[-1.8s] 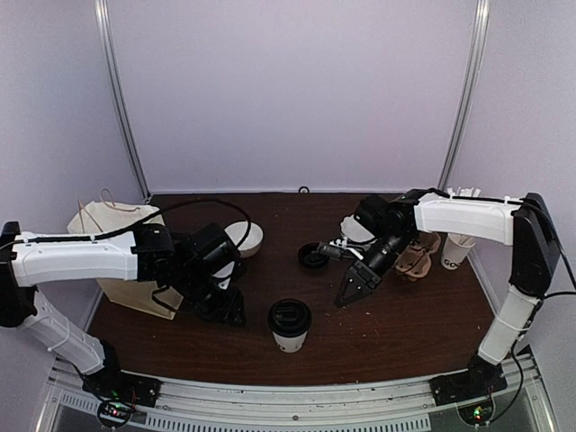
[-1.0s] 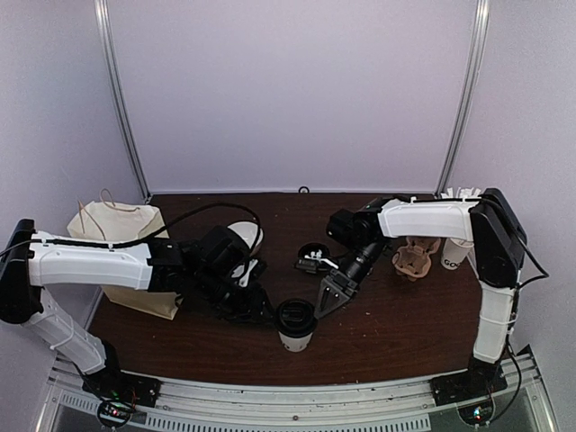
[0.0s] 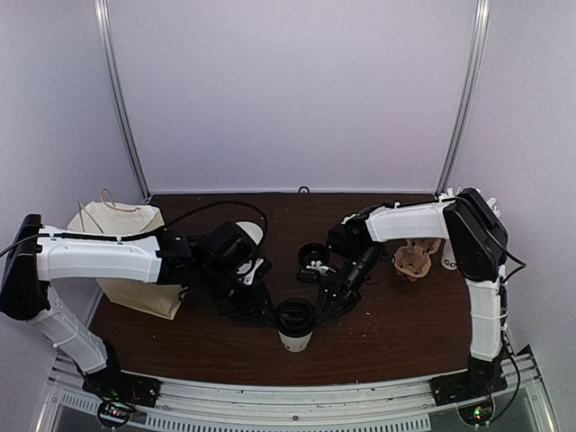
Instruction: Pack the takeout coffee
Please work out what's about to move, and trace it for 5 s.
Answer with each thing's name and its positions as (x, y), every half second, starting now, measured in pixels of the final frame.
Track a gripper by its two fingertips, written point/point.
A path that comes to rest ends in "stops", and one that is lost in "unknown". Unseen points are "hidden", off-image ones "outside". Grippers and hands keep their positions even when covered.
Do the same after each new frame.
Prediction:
robot's left gripper: (266, 322)/(276, 322) (264, 317)/(277, 319) (270, 299)/(288, 307) (270, 294)/(288, 318) (257, 301)/(276, 308) (262, 316)/(281, 317) (262, 317)/(280, 319) (264, 318)/(281, 319) (265, 292)/(285, 299) (276, 282)/(295, 315) (287, 294)/(301, 328)
robot's right gripper: (317, 322)/(322, 325) (318, 318)/(323, 321) (320, 304)/(324, 305) (338, 280)/(341, 273) (335, 304)/(339, 301) (321, 315)/(326, 315) (321, 318)/(326, 320) (322, 318)/(328, 321) (319, 299)/(324, 299) (344, 263)/(347, 252) (371, 258)/(375, 234)

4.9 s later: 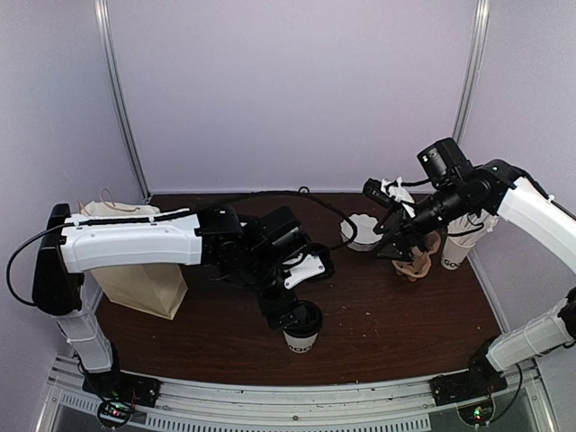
white coffee cup with black lid: (301, 326) (301, 326) (294, 298) (286, 267) (280, 242) stops
cream paper bag with handles: (129, 260) (129, 260) (129, 260) (129, 260) (129, 260) (129, 260) (129, 260) (135, 261) (153, 264) (171, 267) (203, 269)
robot's left gripper: (286, 292)/(301, 327) (294, 301)/(306, 331) (288, 298)/(299, 322) (268, 228)/(286, 244) (270, 225)/(288, 238) (271, 217)/(292, 231) (211, 140)/(239, 156) (126, 219)/(160, 232) (131, 237)/(159, 248) (166, 245)/(167, 245) (230, 246)/(230, 246)

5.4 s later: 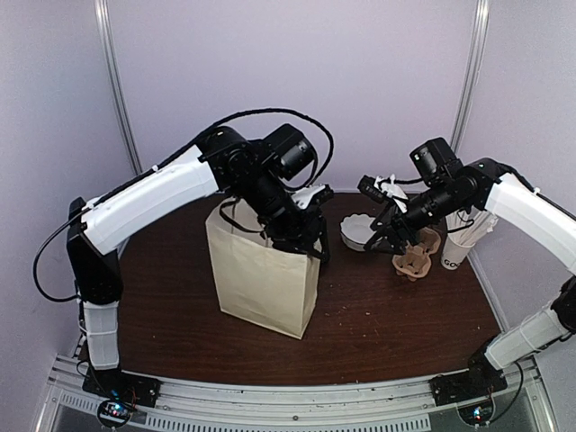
brown cardboard cup carrier: (417, 254) (417, 254) (417, 254) (413, 259) (410, 262) (410, 262) (413, 271) (418, 288) stops
robot's left gripper: (311, 256)/(327, 258) (293, 214)/(312, 223) (271, 230)/(288, 246) (265, 224)/(282, 242) (265, 221)/(283, 239) (266, 218)/(284, 236) (250, 198)/(269, 216) (250, 197)/(270, 216) (245, 193)/(267, 214) (219, 176)/(242, 196) (218, 177)/(240, 196)
robot's right gripper: (366, 249)/(373, 228) (385, 269)/(396, 252) (390, 277)/(403, 261) (389, 285)/(399, 271) (420, 320)/(424, 303) (405, 287)/(413, 267) (402, 308)/(410, 292) (438, 330)/(441, 313) (424, 298)/(430, 284) (415, 293)/(422, 281) (417, 293)/(424, 282)

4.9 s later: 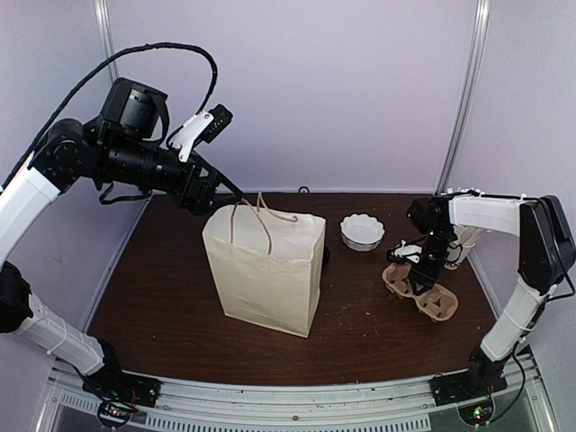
cream paper bag with handles: (265, 269) (265, 269) (265, 269) (265, 269) (265, 269) (267, 270) (271, 272) (256, 277) (248, 270) (253, 267) (255, 266)
brown cardboard cup carrier: (419, 292) (420, 292) (422, 282) (420, 263) (417, 256) (404, 269) (383, 294) (379, 298) stops
robot's left gripper: (218, 177)/(241, 196) (209, 169)/(233, 185) (197, 164)/(218, 178) (232, 185)/(240, 204) (266, 199)/(267, 210) (271, 215)/(271, 215) (266, 214)/(266, 214) (241, 222)/(241, 222) (237, 229)/(237, 229) (241, 224)/(241, 224) (243, 225)/(243, 225)
robot's right gripper: (417, 293)/(423, 283) (419, 294)/(424, 285) (421, 285)/(426, 278) (418, 263)/(423, 256) (418, 264)/(422, 256) (407, 221)/(410, 213) (392, 216)/(395, 203) (405, 283)/(406, 266) (391, 242)/(406, 214) (391, 276)/(392, 260) (389, 304)/(387, 288)

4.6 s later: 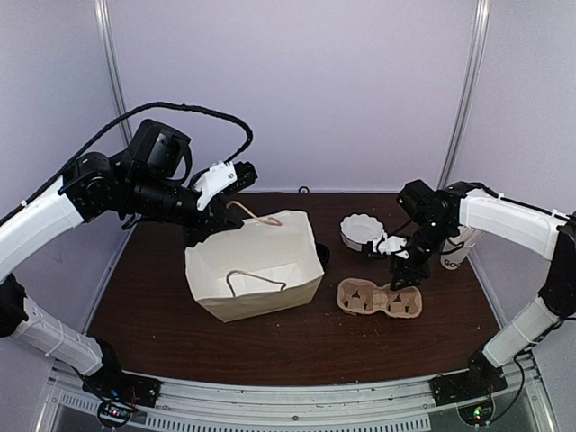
cream paper bag with handles: (254, 266) (256, 266) (255, 270) (255, 271) (256, 272) (280, 273) (299, 280) (296, 281) (299, 280) (308, 281) (310, 283)
brown cardboard cup carrier: (379, 298) (379, 298) (379, 298) (382, 274) (385, 244) (349, 194) (311, 217) (303, 233) (294, 237) (301, 253) (315, 250)
robot's left gripper: (241, 224)/(241, 224) (243, 225)/(243, 225) (242, 228)/(243, 229) (242, 231)/(242, 232) (244, 232)/(244, 232) (271, 231)/(271, 231) (286, 230)/(286, 231) (288, 231)/(288, 231) (294, 235)/(294, 235) (287, 226)/(293, 237) (241, 193)/(257, 207)
robot's right gripper: (392, 289)/(391, 273) (388, 305)/(386, 289) (381, 307)/(380, 293) (381, 305)/(380, 295) (386, 253)/(387, 242) (363, 193)/(357, 179) (318, 232)/(310, 218) (313, 249)/(305, 234) (300, 243)/(294, 229) (303, 261)/(300, 248) (315, 257)/(313, 243)

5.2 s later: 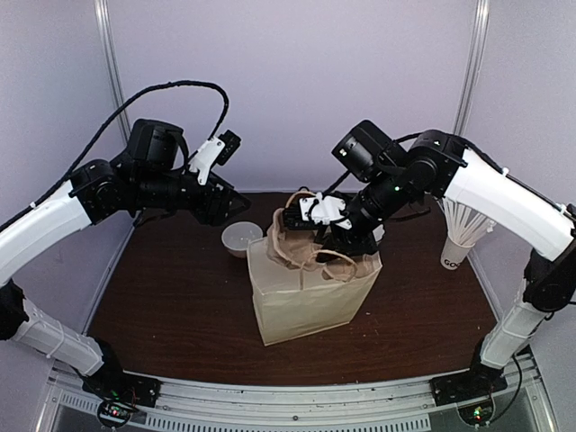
cream paper bag with handles: (311, 283) (310, 281) (316, 278) (323, 276) (328, 276) (330, 279) (328, 282) (325, 283) stops
brown cardboard cup carrier: (321, 249) (319, 262) (321, 253) (324, 248) (329, 263) (330, 281) (330, 288) hidden hidden hidden hidden
robot's left gripper: (231, 190)/(249, 204) (203, 186)/(223, 197) (204, 191)/(224, 202) (246, 200)/(259, 209) (237, 199)/(253, 208) (234, 205)/(250, 214) (233, 208)/(249, 218) (233, 209)/(249, 218) (235, 212)/(251, 222) (273, 203)/(283, 218) (303, 213)/(308, 230)
robot's right gripper: (320, 258)/(317, 245) (317, 272)/(314, 259) (319, 261)/(317, 246) (330, 251)/(328, 235) (336, 266)/(333, 251) (337, 287)/(334, 274) (320, 295)/(317, 282) (327, 318)/(325, 306) (325, 317)/(321, 295) (338, 296)/(328, 266) (340, 283)/(329, 252)

